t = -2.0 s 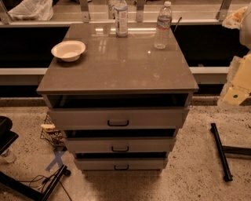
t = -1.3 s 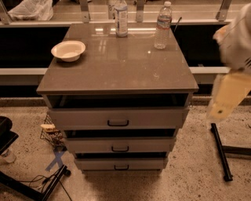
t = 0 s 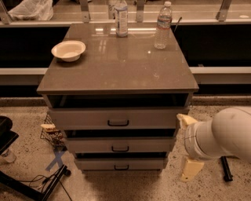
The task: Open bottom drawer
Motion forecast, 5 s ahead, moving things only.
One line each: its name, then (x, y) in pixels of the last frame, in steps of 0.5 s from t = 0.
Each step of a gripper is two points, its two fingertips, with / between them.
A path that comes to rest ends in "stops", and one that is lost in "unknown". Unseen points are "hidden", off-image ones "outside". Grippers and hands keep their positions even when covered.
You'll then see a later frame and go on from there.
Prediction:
robot gripper with yellow fingers: (178, 115)/(183, 179) (175, 121)/(179, 182) (172, 122)/(176, 182) (158, 136)/(161, 188) (148, 143)/(149, 190) (145, 145)/(145, 189) (143, 147)/(142, 190) (137, 156)/(138, 197) (132, 159)/(135, 196) (128, 160)/(132, 196) (125, 162)/(130, 198)

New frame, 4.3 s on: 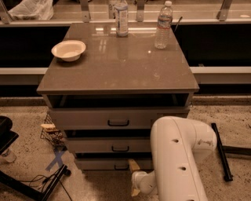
gray drawer with black handle: (121, 163) (121, 163) (121, 163) (121, 163) (121, 163) (121, 163) (121, 164) (121, 166) (121, 167) (121, 168) (121, 170)
robot gripper with yellow fingers: (129, 160)/(133, 196) (126, 162)/(130, 197) (123, 164)/(128, 199) (120, 166)/(126, 199) (119, 168)/(123, 199) (119, 170)/(123, 199) (119, 172)/(123, 199) (119, 174)/(124, 199) (120, 176)/(125, 199) (121, 180)/(126, 199) (122, 183)/(127, 199)

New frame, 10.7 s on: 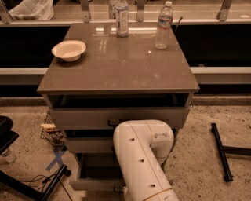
robot gripper with yellow fingers: (125, 189)/(131, 199) (125, 189)/(131, 199) (125, 189)/(131, 199) (125, 185)/(131, 199) (126, 180)/(132, 199) (127, 174)/(132, 198) (129, 168)/(133, 196) (137, 164)/(141, 192) (145, 160)/(149, 187) (150, 157)/(155, 182) (147, 155)/(156, 175)

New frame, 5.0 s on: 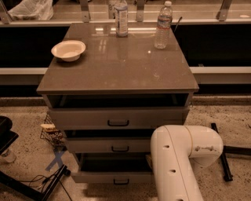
robot gripper with yellow fingers: (147, 155)/(156, 175) (145, 157)/(154, 174) (144, 163)/(150, 176) (143, 168)/(148, 178) (144, 170)/(149, 180) (146, 165)/(150, 173) (150, 161)/(153, 168) (150, 159)/(153, 164) (151, 158)/(153, 162) (148, 158)/(149, 161) (146, 160)/(147, 163)

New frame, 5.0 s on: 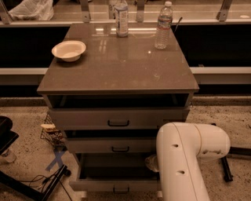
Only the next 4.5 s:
gray drawer with black handle: (121, 173) (121, 173) (121, 173) (121, 175) (121, 181) (121, 182) (121, 186) stops
robot gripper with yellow fingers: (146, 160)/(147, 163) (146, 162)/(148, 166) (144, 165)/(146, 169) (143, 175)/(145, 179) (143, 181)/(144, 186) (142, 192)/(143, 195) (143, 199)/(144, 199) (143, 199)/(144, 199) (143, 199)/(144, 199) (141, 198)/(145, 199)

